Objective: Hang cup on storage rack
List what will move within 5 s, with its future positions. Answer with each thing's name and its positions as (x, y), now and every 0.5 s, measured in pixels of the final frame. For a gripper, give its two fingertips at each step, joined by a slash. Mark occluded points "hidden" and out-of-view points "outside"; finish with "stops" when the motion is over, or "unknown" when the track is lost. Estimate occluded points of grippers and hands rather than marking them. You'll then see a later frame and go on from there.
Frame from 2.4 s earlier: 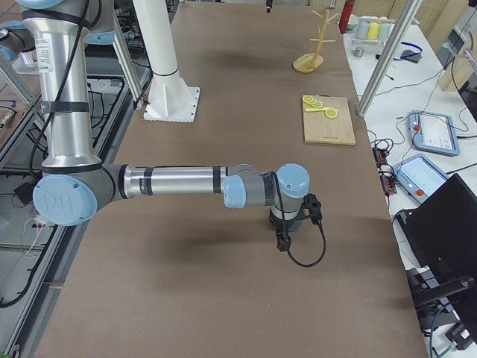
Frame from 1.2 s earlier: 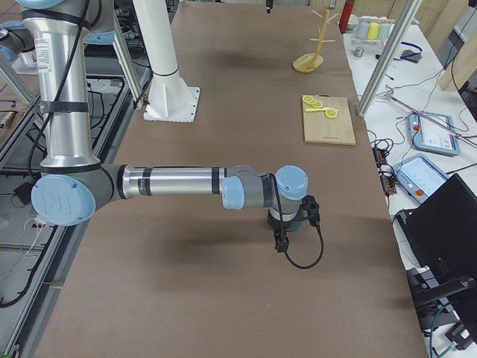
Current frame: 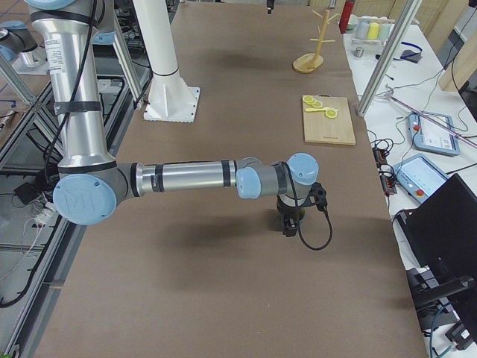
dark teal cup: (291, 219) (290, 219) (290, 219) (288, 204) (285, 175) (281, 147) (271, 132) (261, 118) (251, 103) stops
robot's left gripper: (272, 11)/(270, 15) (272, 11)/(270, 15) (272, 11)/(270, 15) (272, 11)/(270, 15) (272, 11)/(270, 15) (273, 11)/(270, 15) (274, 11)/(270, 15) (274, 11)/(270, 15) (273, 12)/(270, 16) (274, 18)/(269, 22) (274, 34)/(266, 36)
robot's right gripper: (280, 209)/(286, 233) (291, 207)/(296, 227) (293, 212)/(296, 227) (294, 220)/(295, 222) (298, 202)/(299, 203) (281, 150)/(281, 151) (264, 111)/(263, 111) (252, 106)/(252, 106) (249, 106)/(249, 107) (258, 93)/(255, 105) (270, 105)/(268, 120)

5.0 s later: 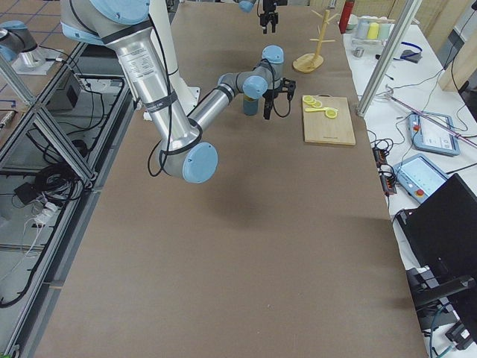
robot's left gripper: (274, 33)/(266, 35) (267, 53)/(257, 52) (259, 70)/(247, 68) (254, 83)/(239, 83) (252, 88)/(237, 89) (253, 91)/(238, 92) (256, 93)/(242, 95) (256, 94)/(242, 95) (254, 95)/(240, 97) (253, 97)/(240, 98) (251, 98)/(243, 99)
robot's right gripper: (270, 104)/(267, 119) (280, 125)/(280, 141) (287, 152)/(288, 169) (293, 182)/(297, 202) (292, 194)/(297, 215) (291, 198)/(295, 220) (289, 201)/(293, 222) stops

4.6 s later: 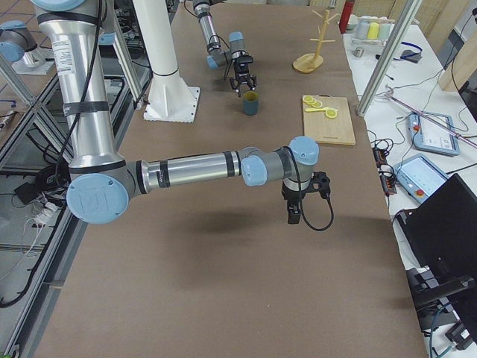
dark teal cup: (250, 103) (252, 103) (265, 93) (280, 81) (295, 69) (311, 51) (321, 38) (325, 32) (327, 29) stops
robot's left gripper: (253, 97)/(241, 98) (251, 98)/(243, 99) (252, 97)/(249, 97) (266, 85)/(264, 86) (285, 70)/(284, 70) (301, 53)/(301, 51) (313, 38)/(315, 35) (320, 29)/(322, 26) (322, 24)/(325, 20) stops

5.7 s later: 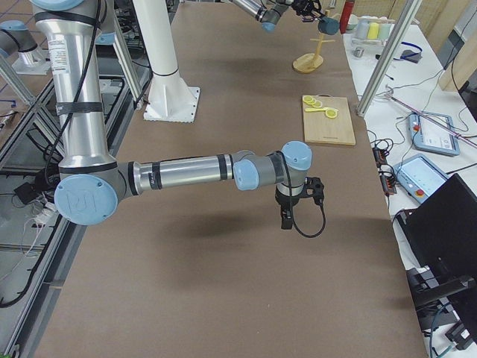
robot's left gripper: (323, 22)/(326, 19) (323, 23)/(325, 19) (318, 27)/(327, 15) (311, 28)/(321, 13) (308, 18)/(318, 3) (301, 8)/outside outside outside outside outside outside/(279, 1)
robot's right gripper: (282, 205)/(285, 228) (282, 205)/(285, 227) (282, 204)/(285, 226) (282, 204)/(285, 226) (281, 204)/(284, 226) (280, 205)/(283, 228) (280, 205)/(283, 227) (281, 207)/(284, 229) (280, 213)/(283, 236) (278, 216)/(281, 239) (278, 216)/(281, 240)

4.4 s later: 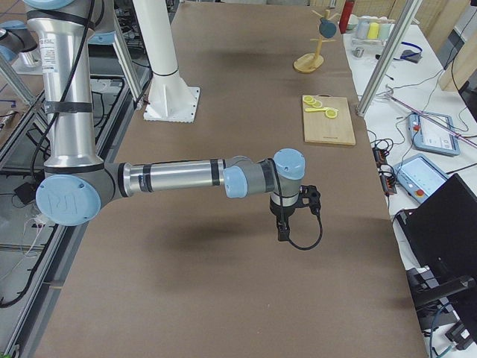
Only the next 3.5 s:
robot's left gripper: outside outside/(280, 1) outside/(275, 4) (271, 1)/(269, 5) (270, 2)/(267, 7) (271, 4)/(269, 8) stops
robot's right gripper: (278, 215)/(281, 239) (278, 216)/(281, 240) (274, 220)/(278, 244) (271, 224)/(275, 249) (270, 225)/(273, 250) (271, 225)/(274, 250) (271, 224)/(274, 249) (268, 227)/(271, 252)

